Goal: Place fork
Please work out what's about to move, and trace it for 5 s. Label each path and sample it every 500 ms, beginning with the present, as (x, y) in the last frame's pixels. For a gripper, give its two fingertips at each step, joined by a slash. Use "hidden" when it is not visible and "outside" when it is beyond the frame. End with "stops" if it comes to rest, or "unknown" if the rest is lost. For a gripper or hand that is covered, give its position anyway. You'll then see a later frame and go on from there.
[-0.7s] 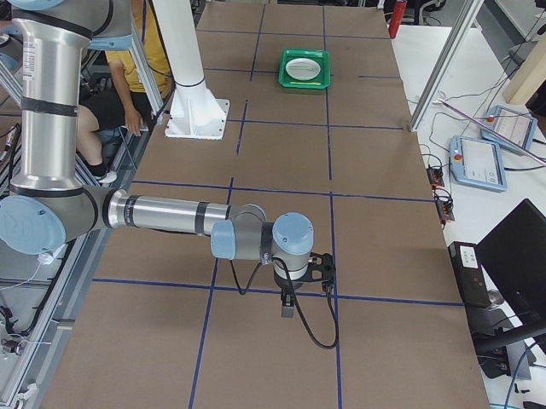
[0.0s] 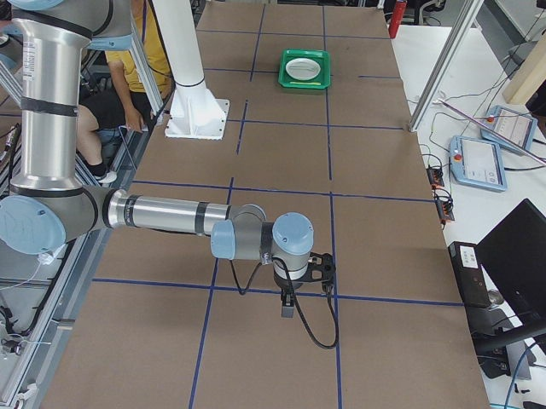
small pale fork: (302, 69) (302, 69) (302, 69) (302, 69) (302, 69) (302, 69) (302, 69) (302, 69) (303, 65) (305, 59) (306, 54)

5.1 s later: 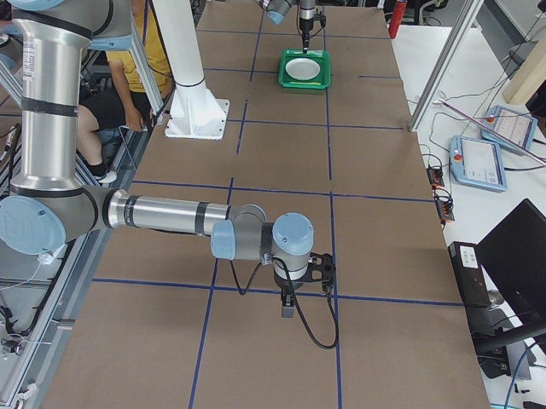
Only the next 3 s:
right gripper: (305, 53)/(305, 51) (305, 54)/(305, 53) (304, 52)/(304, 49) (302, 40)/(302, 37) (302, 19)/(302, 17) outside outside

